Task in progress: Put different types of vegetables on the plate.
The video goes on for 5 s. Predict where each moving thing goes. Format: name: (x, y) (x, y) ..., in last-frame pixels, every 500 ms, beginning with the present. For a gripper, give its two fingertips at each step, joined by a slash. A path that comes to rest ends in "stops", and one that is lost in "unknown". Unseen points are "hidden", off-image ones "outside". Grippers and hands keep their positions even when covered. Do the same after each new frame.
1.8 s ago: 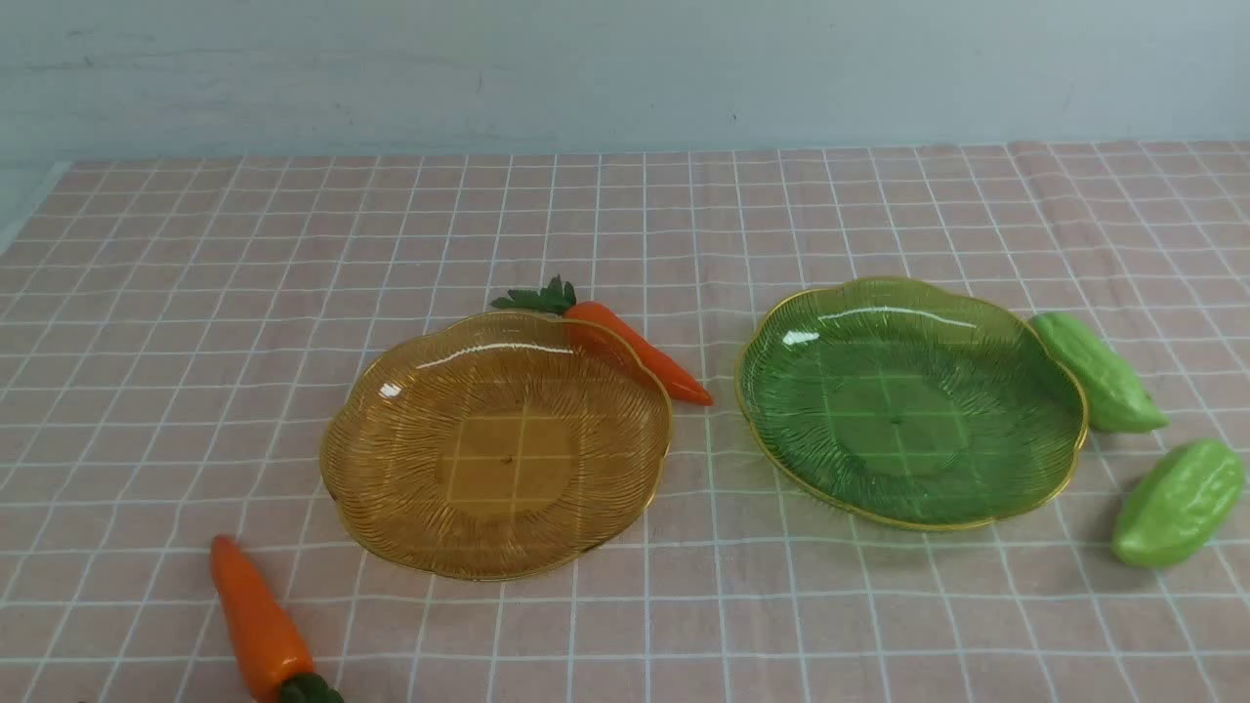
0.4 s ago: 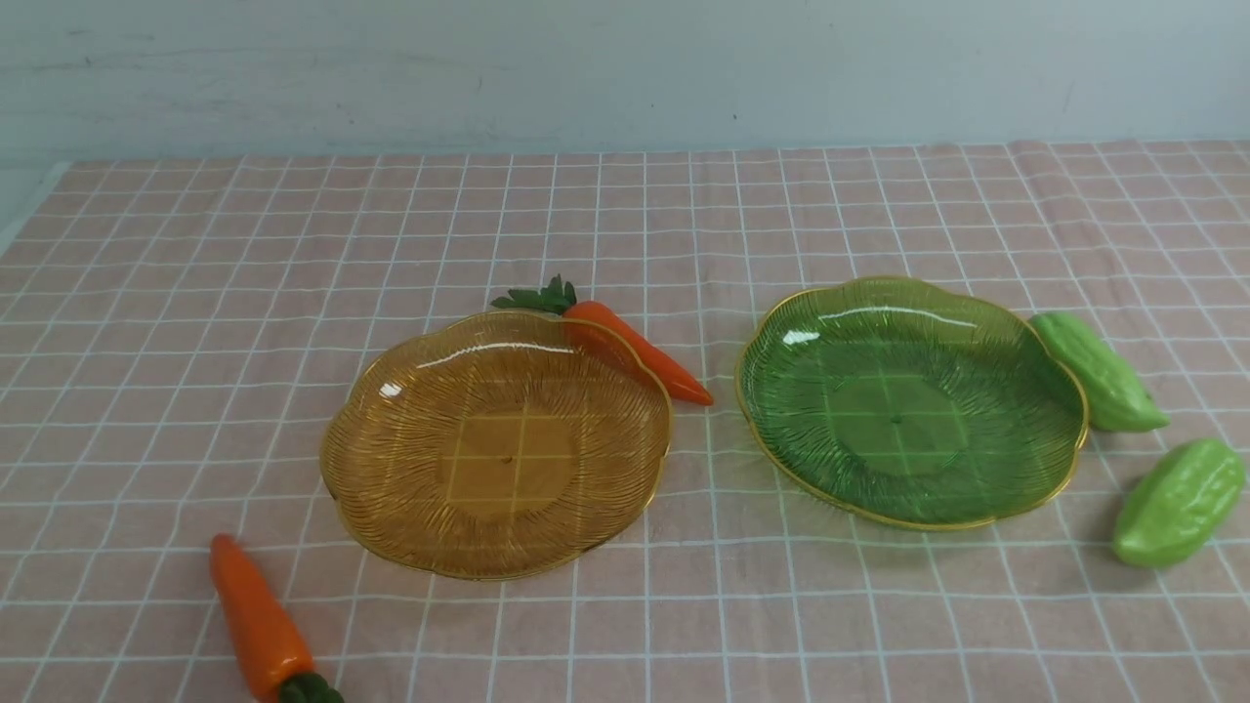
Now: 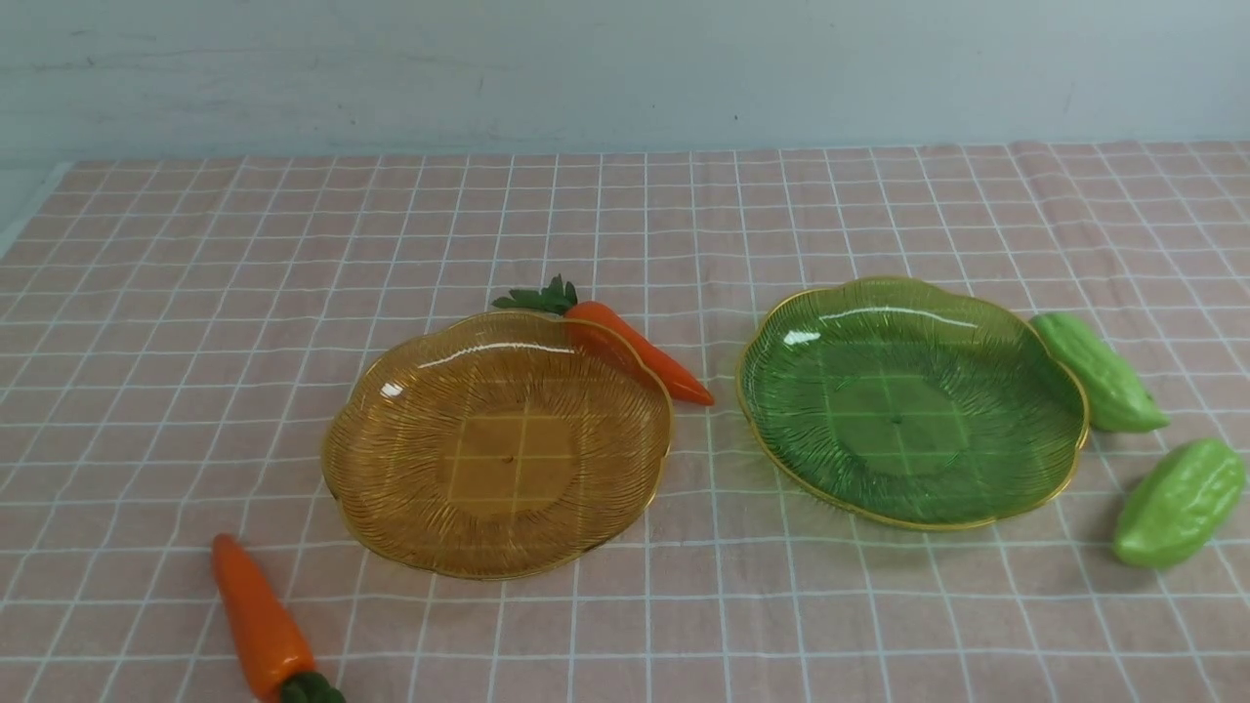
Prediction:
orange carrot with leaves: (266, 627) (266, 627) (266, 627) (266, 627) (195, 567) (364, 389) (436, 385) (469, 431) (488, 459) stops
light green gourd: (1178, 504) (1178, 504) (1178, 504) (1178, 504) (1178, 504) (1178, 504) (1135, 452) (1081, 387) (1003, 359) (910, 381) (908, 381)
robot's left gripper: outside (168, 471)/(168, 471) (174, 554)/(200, 542) (215, 619)/(296, 578) (179, 621)/(216, 610) (348, 286)/(380, 287) (392, 319)/(471, 327) (408, 270)/(416, 270) (407, 271)/(407, 271) (399, 336)/(399, 336) (397, 358)/(397, 358)
robot's right gripper: outside outside outside outside outside outside (1152, 476)/outside (1222, 410)/outside (936, 349)/(995, 356) (1081, 309)/(1170, 290) (1057, 343)/(1127, 341)

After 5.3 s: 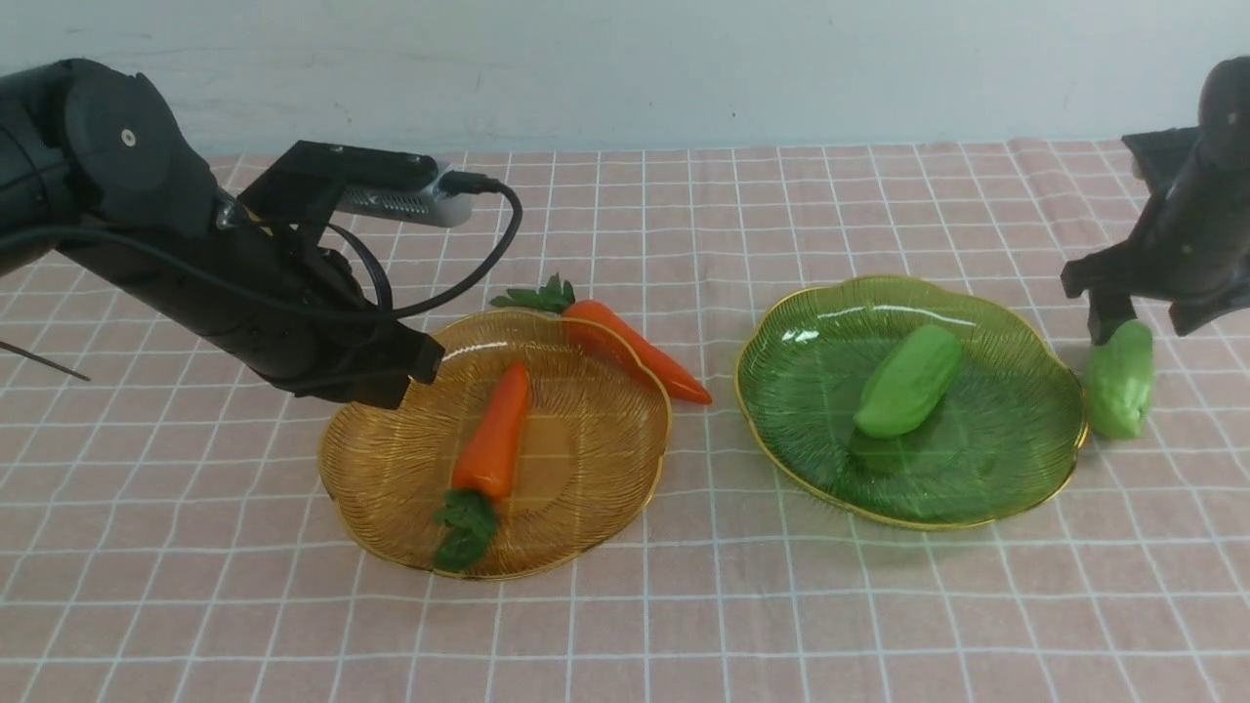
orange carrot with leaves: (613, 342) (613, 342) (613, 342) (613, 342) (613, 342) (613, 342) (618, 343) (641, 342) (655, 324) (607, 216) (561, 185)
light green gourd: (1117, 379) (1113, 375) (1107, 353) (1054, 276) (983, 389) stops
robot's left gripper: (393, 369)/(393, 369) (392, 369)/(392, 369) (392, 374)/(392, 374) (477, 242)/(477, 242) (478, 232)/(514, 226) (487, 238)/(559, 226) (532, 273)/(592, 262) (571, 278)/(592, 274) (611, 243)/(611, 243) (594, 111)/(594, 111) outside
robot's right gripper: (1088, 343)/(1160, 335) (1091, 352)/(1173, 361) (1096, 353)/(1160, 359) (940, 334)/(999, 336) (935, 330)/(1015, 332) (913, 290)/(993, 295) (884, 295)/(964, 299) (885, 296)/(965, 299) (885, 296)/(965, 299) (904, 235)/(987, 237) (969, 94)/(1066, 100)

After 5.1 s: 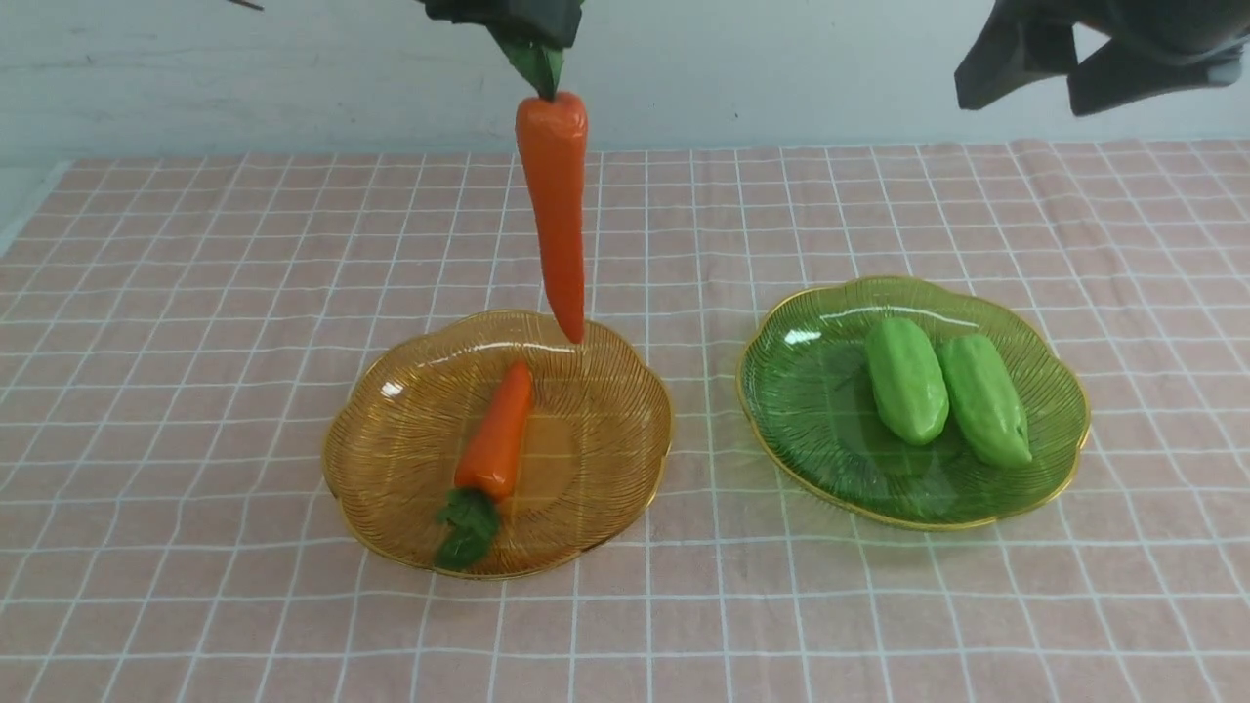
orange carrot with leaves: (553, 184) (555, 342) (557, 384) (553, 414) stops
robot's left gripper: (540, 8)/(540, 8) (575, 240)/(592, 237) (551, 232)/(603, 220) (236, 2)/(236, 2) outside outside outside outside outside stops
robot's right gripper: (975, 113)/(1072, 122) (998, 204)/(1098, 212) (1011, 300)/(1111, 306) outside outside outside outside outside outside outside outside

